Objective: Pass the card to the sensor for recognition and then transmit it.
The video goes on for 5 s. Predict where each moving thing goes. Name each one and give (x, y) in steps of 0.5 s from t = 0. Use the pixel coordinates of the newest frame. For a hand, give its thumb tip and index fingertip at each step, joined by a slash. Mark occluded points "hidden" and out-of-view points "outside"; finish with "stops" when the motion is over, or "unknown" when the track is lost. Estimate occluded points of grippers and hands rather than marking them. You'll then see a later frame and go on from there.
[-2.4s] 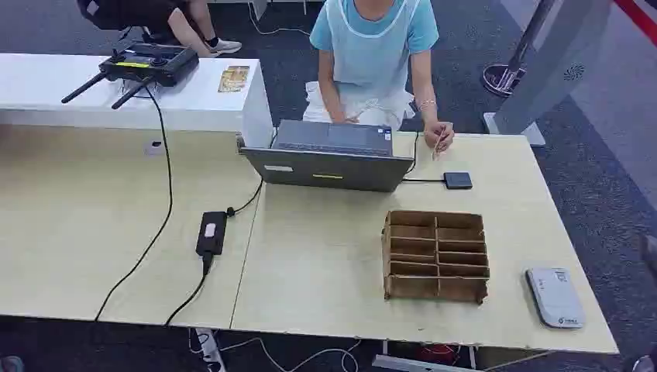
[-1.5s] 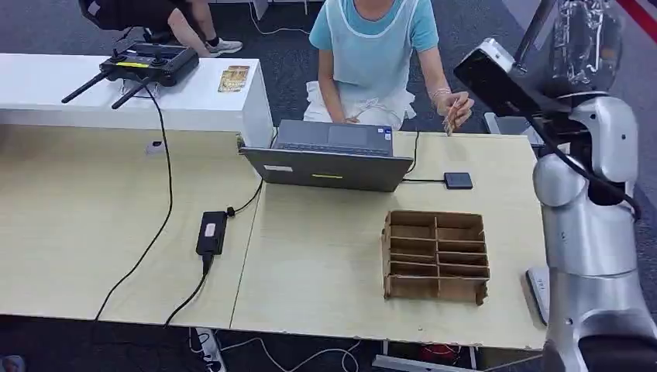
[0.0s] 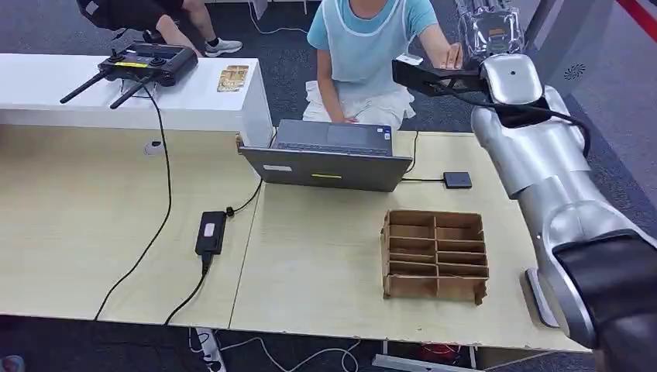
yellow printed card: (458, 58) (456, 57) (455, 56) (487, 36) (562, 40) (626, 125) (648, 184) (634, 233) (615, 275) (591, 290) (576, 298)
five-fingered robot hand: (450, 62)/(459, 3) (454, 60)/(462, 21) (459, 58)/(465, 39) (495, 43)/(500, 25) (570, 46)/(588, 31) (636, 133)/(646, 122) outside outside (622, 275)/(639, 263) (598, 291)/(612, 278) (583, 299)/(597, 288)
human hand on the right: (452, 53)/(459, 49) (450, 59)/(456, 57) (448, 64)/(454, 65) (439, 136)/(447, 147) (432, 148)/(437, 157) (429, 148)/(433, 158) stops

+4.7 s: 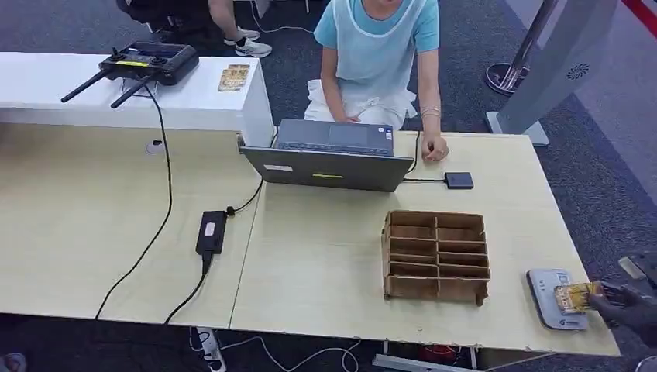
yellow printed card: (580, 297) (573, 299) (572, 296) (575, 276) (583, 232) (589, 110) (534, 48) (461, 31) (435, 42) (426, 56) (421, 64)
five-fingered robot hand: (588, 298)/(601, 286) (580, 300)/(594, 289) (579, 297)/(593, 286) (583, 278)/(597, 267) (591, 234)/(607, 222) (599, 110)/(616, 94) (544, 50)/(549, 33) (470, 32)/(474, 14) (441, 44)/(444, 25) (429, 60)/(433, 41) (429, 72)/(434, 41)
human hand on the right: (429, 149)/(432, 159) (429, 149)/(432, 159) (429, 149)/(432, 159) (429, 149)/(432, 159) (428, 149)/(431, 159) (426, 150)/(430, 160) (425, 149)/(429, 159) (428, 145)/(432, 155) (426, 76)/(432, 85) (418, 65)/(426, 77) (414, 66)/(424, 75)

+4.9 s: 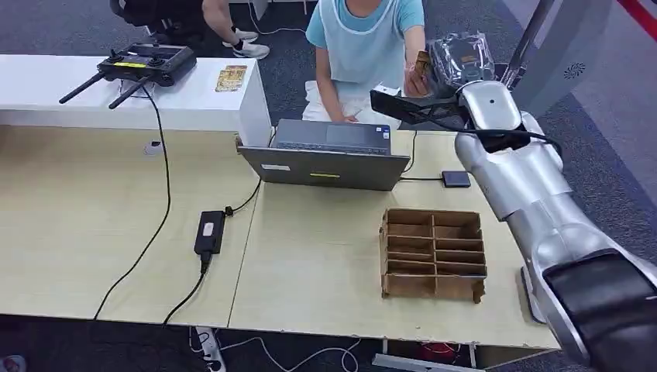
yellow printed card: (423, 64) (413, 65) (430, 119) (443, 145) stops
five-fingered robot hand: (428, 70)/(431, 48) (430, 78)/(443, 11) (515, 68)/(563, 1) (521, 91)/(571, 50) (533, 165)/(592, 133) (525, 216)/(591, 171) (518, 250)/(596, 191) (513, 269)/(567, 207) (508, 287)/(539, 223) (502, 301)/(513, 235) (491, 296)/(496, 231)
human hand on the right: (415, 67)/(424, 74) (413, 65)/(423, 77) (431, 116)/(431, 137) (446, 141)/(450, 160) (454, 140)/(453, 162) (452, 144)/(454, 161) (450, 145)/(453, 161) stops

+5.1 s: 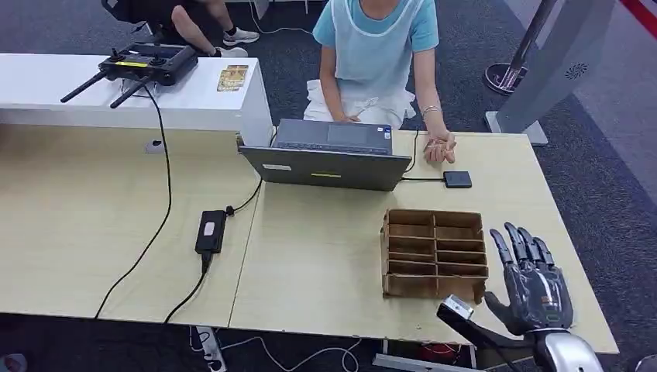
yellow-brown printed card: hidden hidden hidden hidden hidden hidden hidden hidden hidden (474, 254) (476, 195)
five-fingered robot hand: (489, 295)/(493, 230) (486, 294)/(490, 232) (484, 293)/(488, 233) (480, 291)/(485, 235) (475, 287)/(479, 238) (470, 288)/(472, 242) (467, 284)/(469, 250) (464, 276)/(466, 260) (464, 264)/(470, 250) (471, 250)/(475, 236) (476, 189)/(479, 175)

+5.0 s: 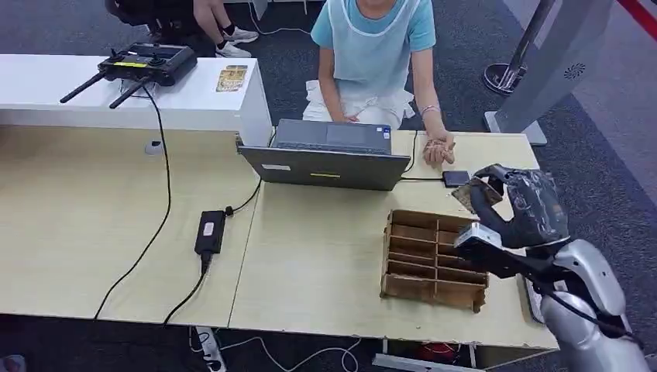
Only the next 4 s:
yellow printed card: (438, 147) (438, 147) (438, 147) (435, 137) (429, 121) (424, 108) (424, 106) (440, 134) (439, 138)
yellow-brown printed card: (476, 195) (460, 142) (444, 89) (436, 70) (433, 75) (431, 78) (433, 80) (450, 121) (451, 137)
five-fingered robot hand: (476, 189)/(479, 175) (460, 139)/(461, 123) (443, 88)/(443, 71) (435, 70)/(435, 53) (434, 74)/(434, 57) (431, 78)/(435, 56) (424, 82)/(442, 39) (428, 79)/(464, 11) (464, 68)/(509, 8)
human hand on the right: (447, 146)/(452, 162) (447, 146)/(452, 162) (447, 146)/(452, 162) (443, 132)/(450, 150) (438, 109)/(448, 130) (434, 90)/(444, 112) (432, 85)/(439, 102) (451, 124)/(458, 143) (452, 134)/(456, 152)

